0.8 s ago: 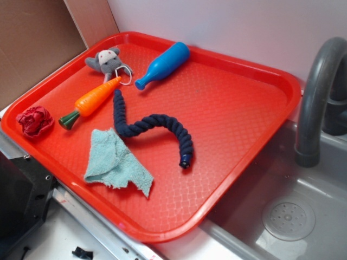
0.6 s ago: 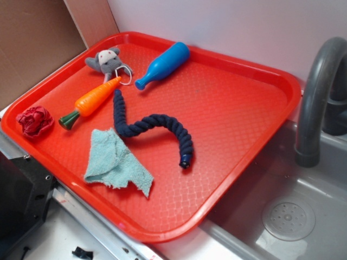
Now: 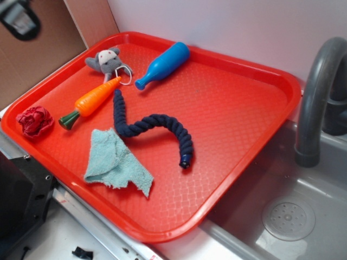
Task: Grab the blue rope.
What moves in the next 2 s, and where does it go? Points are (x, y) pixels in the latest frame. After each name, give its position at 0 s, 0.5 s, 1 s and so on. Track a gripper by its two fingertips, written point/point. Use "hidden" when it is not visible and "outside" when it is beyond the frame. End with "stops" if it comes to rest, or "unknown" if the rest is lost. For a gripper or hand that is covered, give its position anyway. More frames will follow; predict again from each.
dark blue twisted rope: (152, 125) (152, 125) (152, 125) (152, 123) (150, 116)
robot's right gripper: (23, 5)/(36, 23) (123, 51)/(130, 75) (161, 99)/(169, 130) (163, 117)/(171, 147) (160, 123)/(165, 139)

